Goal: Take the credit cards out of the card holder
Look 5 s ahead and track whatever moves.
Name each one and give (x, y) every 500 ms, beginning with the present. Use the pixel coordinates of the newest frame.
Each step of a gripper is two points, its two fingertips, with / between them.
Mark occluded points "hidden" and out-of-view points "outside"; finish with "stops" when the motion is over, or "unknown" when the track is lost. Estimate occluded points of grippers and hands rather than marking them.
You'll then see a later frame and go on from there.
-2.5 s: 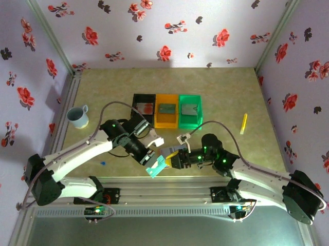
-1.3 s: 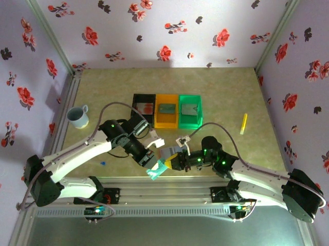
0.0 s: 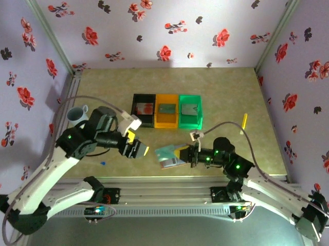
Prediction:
teal credit card: (166, 153) (171, 134) (173, 120) (170, 114) (167, 108) (167, 107) (167, 108) (167, 107) (167, 106) (167, 108) (168, 109)
robot's left gripper: (138, 139)/(148, 148) (120, 133)/(137, 140) (114, 129)/(133, 135) (113, 129)/(132, 134) (114, 130)/(133, 135) stops
robot's right gripper: (175, 151)/(175, 151) (182, 129)/(182, 129) (177, 120)/(177, 120) (175, 110)/(175, 110) (171, 107)/(171, 107) (170, 105)/(170, 105) (169, 106)/(169, 106) (169, 106)/(169, 106) (168, 104)/(168, 104) stops

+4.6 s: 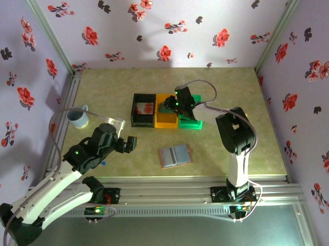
robot's left gripper: (115, 131)/(134, 137) (115, 131)/(134, 137) (115, 131)/(134, 136) (115, 130)/(134, 136) (129, 137)/(146, 141) (137, 144)/(154, 143) (141, 152)/(158, 149) (142, 156)/(158, 153) (146, 158)/(162, 156) (147, 160)/(163, 158) (148, 161)/(162, 160)
robot's right gripper: (166, 103)/(169, 104) (166, 103)/(170, 105) (168, 101)/(172, 103) (171, 94)/(176, 95) (174, 126)/(179, 127) (172, 141)/(179, 142) (169, 143)/(180, 145) (171, 146)/(176, 147) (173, 149)/(176, 150) stops

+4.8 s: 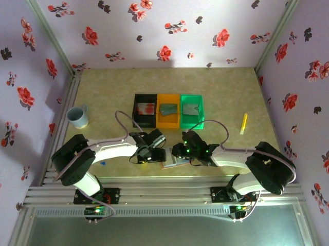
robot's left gripper: (148, 161)/(162, 159) (147, 161)/(162, 160) (147, 161)/(162, 161) (148, 161)/(162, 161) (147, 162)/(162, 162) (147, 162)/(162, 162) (148, 162)/(162, 162) (147, 161)/(162, 161) (147, 160)/(161, 160) (151, 157)/(165, 156) (155, 156)/(167, 155)
robot's right gripper: (173, 151)/(175, 151) (173, 151)/(175, 152) (174, 151)/(177, 152) (173, 153)/(175, 153) (173, 153)/(175, 154) (173, 153)/(174, 154) (169, 154)/(169, 154) (173, 153)/(175, 154) (175, 154)/(179, 155) (181, 153)/(184, 153) (184, 155)/(184, 155)

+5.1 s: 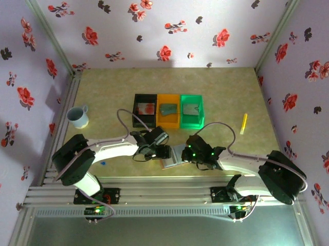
white credit card: (169, 157) (169, 157) (169, 157) (169, 157) (169, 157) (169, 157) (169, 157) (170, 156) (172, 154) (179, 150) (181, 149)
robot's left gripper: (156, 156)/(168, 155) (165, 156)/(175, 155) (164, 158)/(174, 157) (163, 159)/(174, 158) (164, 158)/(174, 158) (164, 159)/(174, 158) (165, 159)/(174, 158) (166, 158)/(174, 157) (167, 156)/(175, 155) (177, 149)/(185, 148) (179, 147)/(187, 146)
robot's right gripper: (184, 155)/(184, 155) (184, 155)/(184, 155) (184, 155)/(184, 155) (184, 155)/(184, 155) (184, 155)/(184, 155) (184, 155)/(184, 155) (184, 155)/(184, 155) (184, 155)/(184, 155) (184, 155)/(184, 155) (186, 154)/(186, 154) (195, 150)/(195, 151)

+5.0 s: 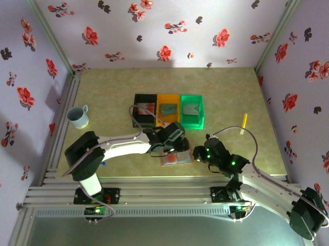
robot's left gripper: (179, 147)/(186, 146) (171, 151)/(179, 150) (168, 156)/(175, 154) (166, 156)/(173, 154) (166, 156)/(172, 154) (161, 154)/(168, 152) (174, 144)/(180, 141) (177, 151)/(183, 148) (174, 154)/(180, 151) stops
robot's right gripper: (195, 150)/(195, 151) (189, 152)/(189, 152) (187, 147)/(187, 147) (179, 146)/(179, 146) (178, 147)/(178, 147) (181, 148)/(181, 148) (183, 149)/(183, 149) (184, 150)/(184, 150) stops

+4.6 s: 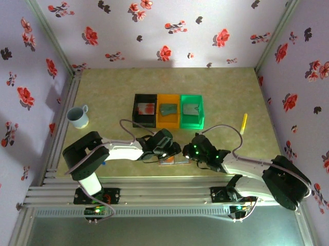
white credit card: (181, 153) (181, 154) (181, 154) (181, 154) (180, 154) (179, 154) (178, 154) (177, 153) (175, 153) (173, 152) (168, 151)
robot's left gripper: (174, 154)/(180, 151) (174, 154)/(180, 151) (175, 154)/(180, 152) (175, 154)/(177, 153) (175, 154)/(176, 154) (176, 153)/(176, 153) (175, 153)/(175, 153) (174, 152)/(174, 152) (173, 151)/(173, 151) (169, 152)/(169, 152) (164, 151)/(164, 151)

